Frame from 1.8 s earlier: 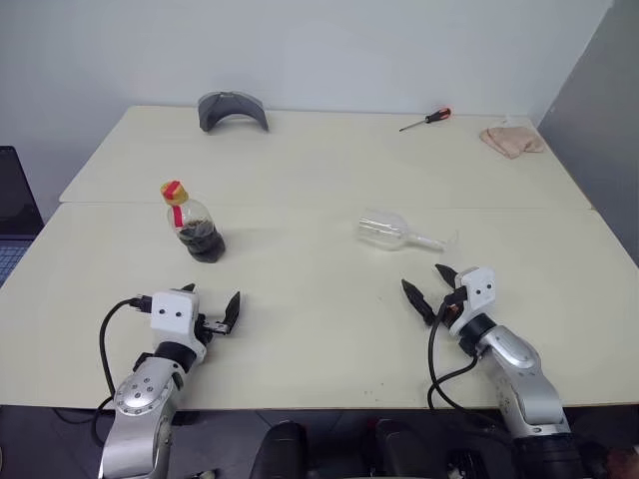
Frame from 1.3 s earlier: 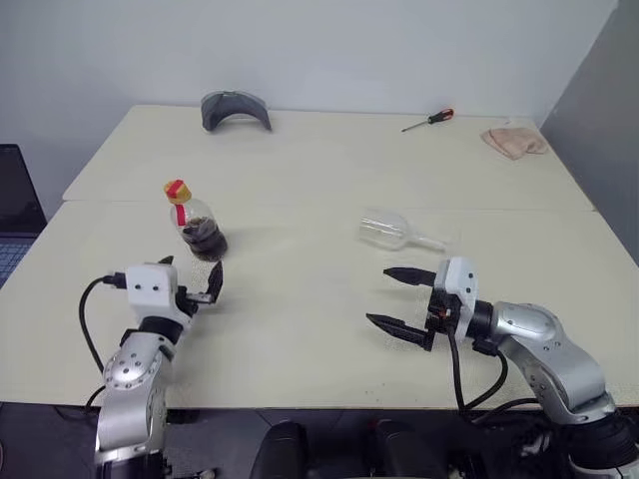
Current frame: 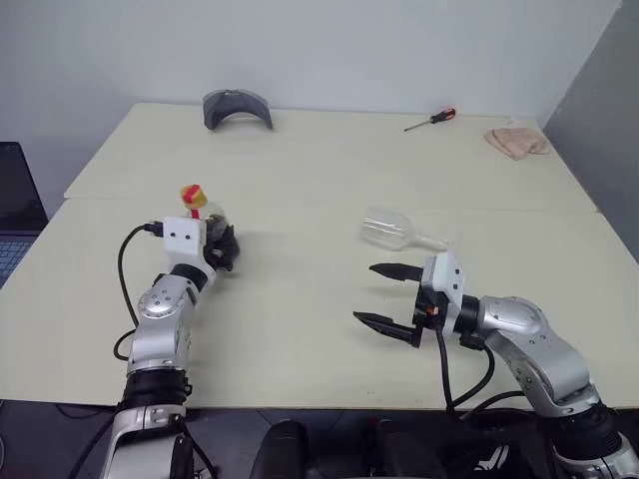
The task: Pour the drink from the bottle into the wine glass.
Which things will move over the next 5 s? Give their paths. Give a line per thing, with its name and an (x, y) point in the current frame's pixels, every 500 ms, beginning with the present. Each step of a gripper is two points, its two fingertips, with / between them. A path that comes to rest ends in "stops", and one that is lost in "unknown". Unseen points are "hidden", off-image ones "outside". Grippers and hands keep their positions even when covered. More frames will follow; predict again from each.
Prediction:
plastic bottle of dark drink: (210, 230) (327, 270) (352, 287) (358, 288) (365, 286) (371, 277) (374, 276) (376, 279) (378, 285) (384, 282) (386, 280)
yellow bottle cap with red tape: (192, 195) (327, 233) (363, 253) (372, 257) (380, 257) (386, 249) (390, 247) (394, 250) (396, 256) (400, 251) (405, 250)
left gripper: (195, 229)/(233, 226) (322, 263)/(344, 281) (352, 275)/(371, 297) (359, 276)/(376, 297) (366, 274)/(382, 295) (370, 266)/(388, 285) (374, 264)/(392, 283) (375, 268)/(393, 287) (378, 274)/(396, 293) (383, 272)/(400, 291) (384, 270)/(402, 290)
right gripper: (352, 312)/(368, 267) (358, 287)/(380, 243) (346, 268)/(368, 237) (354, 266)/(364, 242) (369, 266)/(373, 240) (370, 266)/(399, 230) (375, 252)/(399, 235) (381, 257)/(400, 241) (388, 270)/(401, 240) (383, 247)/(413, 218) (380, 260)/(408, 224)

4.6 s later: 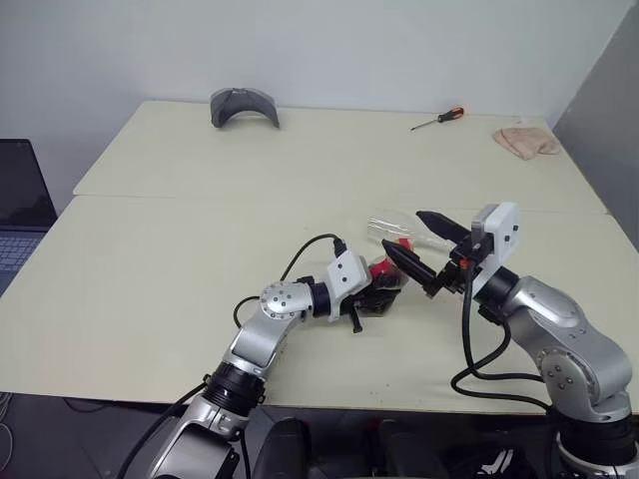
right gripper: (381, 241)/(415, 213) (380, 265)/(406, 227) (391, 253)/(422, 222) (402, 276)/(426, 243) (395, 262)/(415, 241) (387, 242)/(404, 231) (391, 237)/(406, 229) (396, 246)/(413, 232) (401, 248)/(425, 230) (405, 254)/(430, 232) (390, 251)/(416, 228)

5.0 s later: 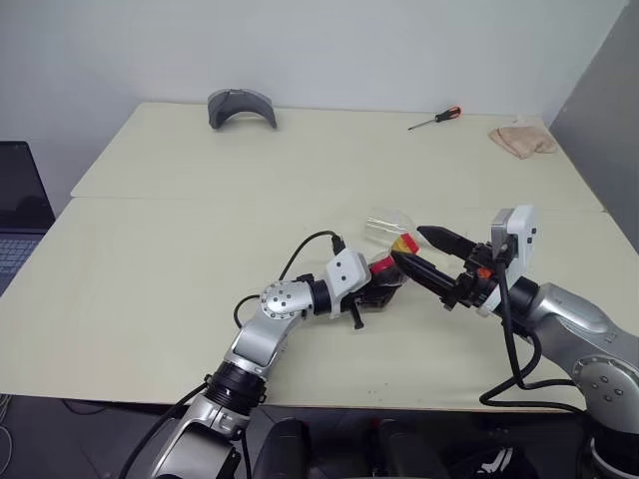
plastic bottle of dark drink: (385, 274) (385, 274) (386, 274) (390, 273) (383, 264) (294, 217) (241, 202) (229, 206) (232, 209) (227, 211) (224, 212)
yellow bottle cap with red tape: (405, 245) (403, 245) (442, 229) (491, 286) (493, 307) (487, 307) hidden hidden hidden (491, 307) (489, 307)
left gripper: (384, 265)/(402, 285) (384, 265)/(401, 285) (384, 265)/(402, 285) (388, 264)/(406, 284) (380, 253)/(400, 272) (280, 213)/(310, 218) (223, 201)/(255, 202) (210, 209)/(258, 213) (217, 239)/(261, 249) (284, 242)/(319, 266) (310, 236)/(342, 264)
right gripper: (390, 251)/(416, 228) (395, 244)/(408, 232) (435, 227)/(447, 218) (481, 285)/(495, 277) (475, 314)/(504, 300) (399, 281)/(426, 250) (338, 279)/(360, 241) (322, 282)/(344, 243) (383, 274)/(411, 238) (414, 260)/(430, 225) (419, 245)/(424, 217)

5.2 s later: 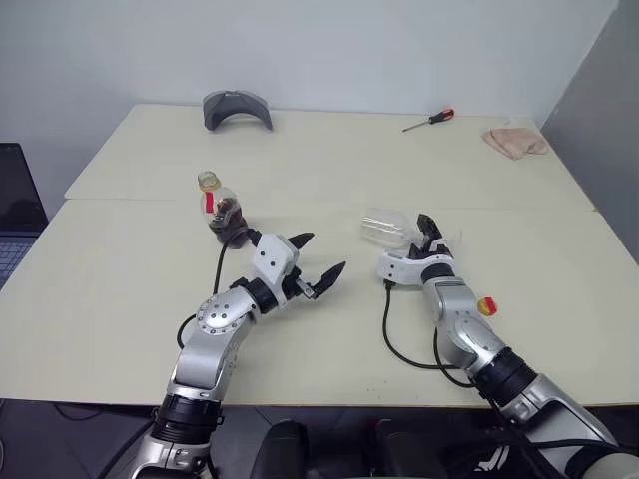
clear wine glass: (404, 232) (389, 225) (369, 217) (349, 210) (361, 198) (363, 205) (365, 204) (366, 204) (363, 203) (363, 197) (364, 180)
left gripper: (315, 234)/(346, 261) (305, 230)/(339, 257) (294, 226)/(329, 252) (283, 222)/(319, 247) (292, 204)/(328, 237) (289, 206)/(325, 239) (281, 249)/(312, 280) (281, 247)/(312, 276) (281, 244)/(311, 273) (286, 244)/(317, 274) (294, 245)/(325, 276)
right gripper: (419, 239)/(421, 215) (397, 234)/(403, 221) (368, 230)/(379, 223) (339, 227)/(355, 225) (340, 266)/(369, 245) (342, 264)/(365, 247) (359, 237)/(356, 228) (353, 224)/(342, 206) (338, 214)/(326, 193) (341, 211)/(337, 198) (345, 212)/(345, 205)

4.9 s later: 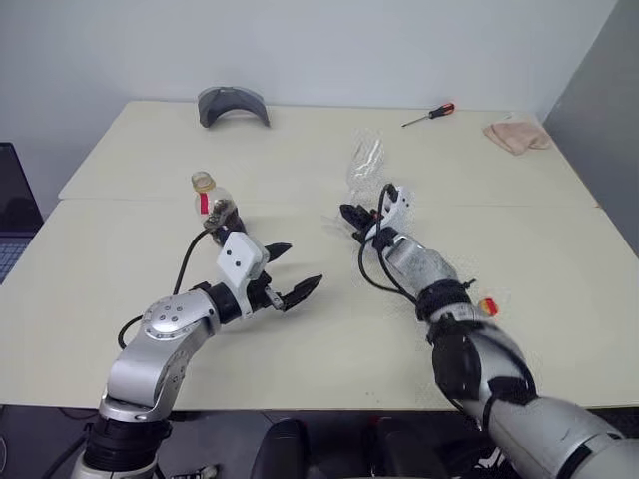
clear wine glass: (361, 181) (376, 176) (415, 161) (446, 185) (395, 193) (380, 203) (385, 211) (393, 219) (401, 219) stops
left gripper: (293, 244)/(323, 275) (301, 246)/(330, 277) (308, 247)/(336, 279) (314, 247)/(341, 280) (319, 244)/(346, 278) (320, 244)/(347, 278) (315, 240)/(342, 273) (306, 232)/(333, 264) (280, 232)/(313, 260) (245, 236)/(285, 258) (210, 242)/(253, 255)
right gripper: (341, 212)/(341, 205) (360, 213)/(360, 207) (393, 203)/(393, 197) (415, 213)/(418, 204) (374, 222)/(379, 216) (379, 232)/(388, 229) (381, 239)/(391, 236) (382, 243)/(393, 242) (373, 269)/(390, 253) (365, 287)/(385, 256) (352, 298)/(375, 256)

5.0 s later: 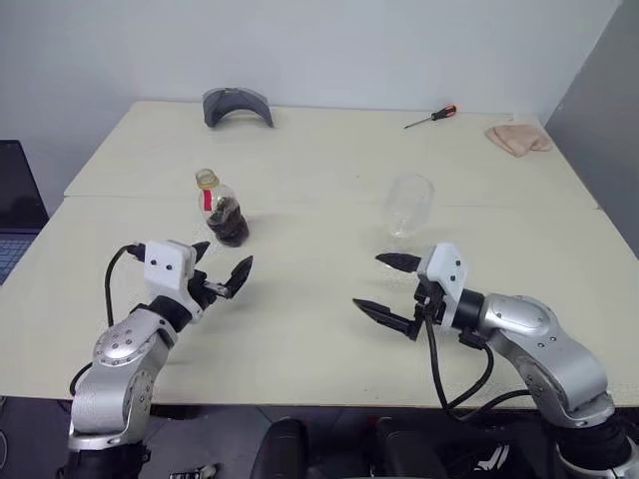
plastic bottle of dark drink: (222, 210) (222, 209) (224, 208) (280, 180) (341, 164) (353, 155) (365, 147) (374, 141) (371, 137) (371, 136) (373, 132)
left gripper: (210, 242)/(253, 255) (206, 219)/(245, 227) (204, 200)/(239, 202) (264, 174)/(297, 179) (329, 154)/(350, 176) (339, 142)/(355, 166) (349, 129)/(360, 157) (357, 120)/(364, 150) (356, 117)/(361, 147) stops
right gripper: (352, 298)/(375, 256) (343, 294)/(367, 252) (334, 289)/(358, 247) (359, 271)/(390, 237) (393, 255)/(433, 231) (396, 249)/(437, 226) (398, 243)/(440, 221) (399, 237)/(443, 218) stops

